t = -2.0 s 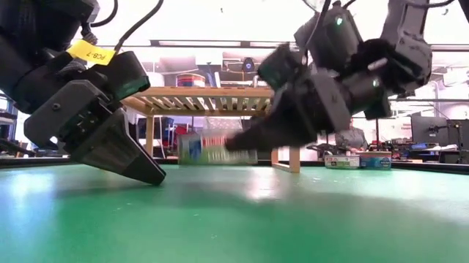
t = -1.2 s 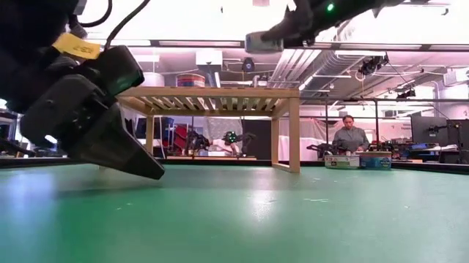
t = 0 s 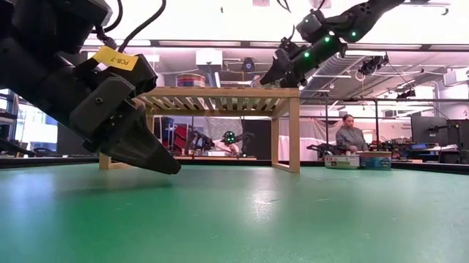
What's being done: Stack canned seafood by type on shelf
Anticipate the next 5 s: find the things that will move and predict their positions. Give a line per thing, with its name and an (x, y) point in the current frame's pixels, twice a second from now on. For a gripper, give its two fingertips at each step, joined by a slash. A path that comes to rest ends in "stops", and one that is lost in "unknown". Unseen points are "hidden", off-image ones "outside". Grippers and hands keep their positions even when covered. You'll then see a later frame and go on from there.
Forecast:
robot's left gripper: (172, 173)/(177, 172) (172, 173)/(177, 172) (172, 173)/(177, 172) (172, 173)/(177, 172) (173, 173)/(177, 172) (173, 173)/(177, 172) (231, 59)/(241, 45) (251, 44)/(257, 39) (256, 84)/(260, 82) (257, 93)/(260, 92) (262, 89)/(266, 87)
robot's right gripper: (261, 82)/(272, 89) (263, 85)/(272, 91) (262, 84)/(272, 90) (262, 84)/(272, 91) (261, 82)/(271, 90) (262, 83)/(272, 90) (262, 84)/(270, 90) (258, 87)/(265, 95) (257, 88)/(265, 97) (264, 85)/(272, 93) (288, 69)/(296, 76)

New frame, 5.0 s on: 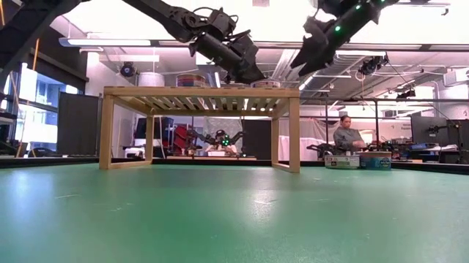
robot's left gripper: (262, 88)/(266, 86) (256, 53)/(260, 51) (236, 40)/(238, 38) (223, 59)/(225, 57) (194, 60)/(195, 58) (186, 49)/(187, 47) (182, 50)/(183, 46) (154, 58)/(152, 56) (138, 65)/(137, 61) (156, 77)/(160, 73) (225, 136)/(231, 133)
robot's right gripper: (289, 68)/(297, 75) (313, 72)/(321, 77) (346, 89)/(344, 91) (419, 85)/(401, 113) outside outside outside (400, 146)/(400, 146) (321, 68)/(320, 68) (385, 150)/(367, 153) (379, 141)/(349, 148)

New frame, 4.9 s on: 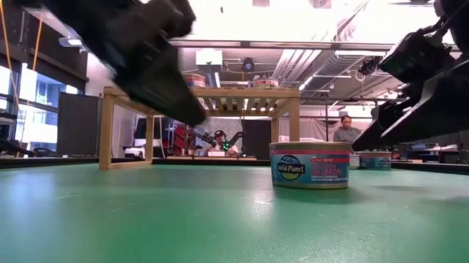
blue Wild Planet salmon can: (310, 165) (308, 165) (292, 165) (276, 164) (259, 164) (257, 164) (257, 164) (262, 164) (268, 162) (269, 153) (273, 162)
robot's left gripper: (201, 125)/(205, 122) (262, 152)/(268, 148) (264, 170)/(270, 169) (228, 154)/(230, 154) (205, 184)/(202, 189) (191, 157)/(186, 158) (216, 158)/(222, 163) (225, 163)/(225, 167) (252, 160)/(257, 166) (257, 152)/(263, 144) (237, 161)/(234, 159)
robot's right gripper: (383, 142)/(354, 150) (347, 165)/(321, 162) (310, 179)/(295, 173) (307, 171)/(295, 172) (294, 180)/(285, 179) (291, 177)/(287, 183) (289, 175)/(286, 183) (289, 174)/(287, 184) (290, 175)/(289, 186) (290, 177)/(289, 188) (303, 178)/(301, 190)

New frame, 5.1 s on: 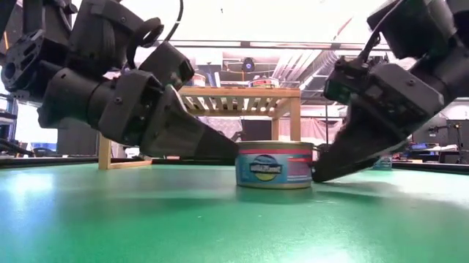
blue Wild Planet salmon can: (274, 165) (286, 165) (300, 166) (319, 166) (339, 167) (359, 167) (370, 168) (365, 168) (369, 165) (371, 167) (364, 168)
robot's left gripper: (239, 158)/(237, 153) (256, 158)/(263, 159) (275, 162)/(286, 170) (303, 166)/(317, 178) (297, 161)/(310, 160) (318, 176)/(341, 184) (328, 184)/(353, 199) (328, 185)/(352, 198) (332, 180)/(357, 187) (333, 183)/(362, 193) (329, 177)/(359, 192)
robot's right gripper: (313, 177)/(312, 187) (323, 178)/(325, 181) (311, 171)/(313, 174) (316, 173)/(317, 173) (349, 161)/(350, 161) (352, 184)/(352, 184) (376, 172)/(376, 172) (376, 191)/(376, 191) (351, 179)/(351, 179) (354, 172)/(354, 172) (412, 149)/(412, 149)

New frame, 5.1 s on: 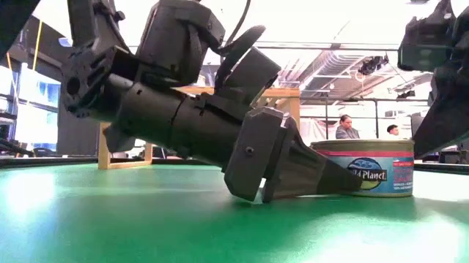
blue Wild Planet salmon can: (363, 168) (350, 168) (348, 166) (345, 164) (343, 162) (332, 154) (266, 120) (179, 23) (158, 56) (154, 69) (154, 76)
robot's left gripper: (326, 179)/(355, 196) (322, 183)/(353, 196) (327, 181)/(363, 188) (330, 172)/(370, 178) (331, 178)/(371, 180) (321, 163)/(367, 172) (256, 120)/(290, 118) (166, 32)/(190, 25) (142, 62)/(165, 69) (145, 74)/(168, 74) (143, 85)/(167, 82)
robot's right gripper: (409, 154)/(409, 154) (377, 166)/(377, 166) (366, 163)/(366, 163) (362, 163)/(362, 163) (359, 161)/(359, 161) (365, 167)/(365, 167) (376, 174)/(376, 174) (369, 167)/(369, 167) (327, 157)/(327, 157) (312, 157)/(312, 157) (304, 151)/(304, 151)

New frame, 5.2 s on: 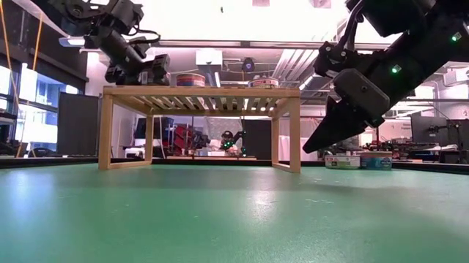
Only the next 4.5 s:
robot's left gripper: (144, 88)/(168, 86) (148, 89)/(170, 86) (149, 87)/(171, 85) (152, 86)/(173, 83) stops

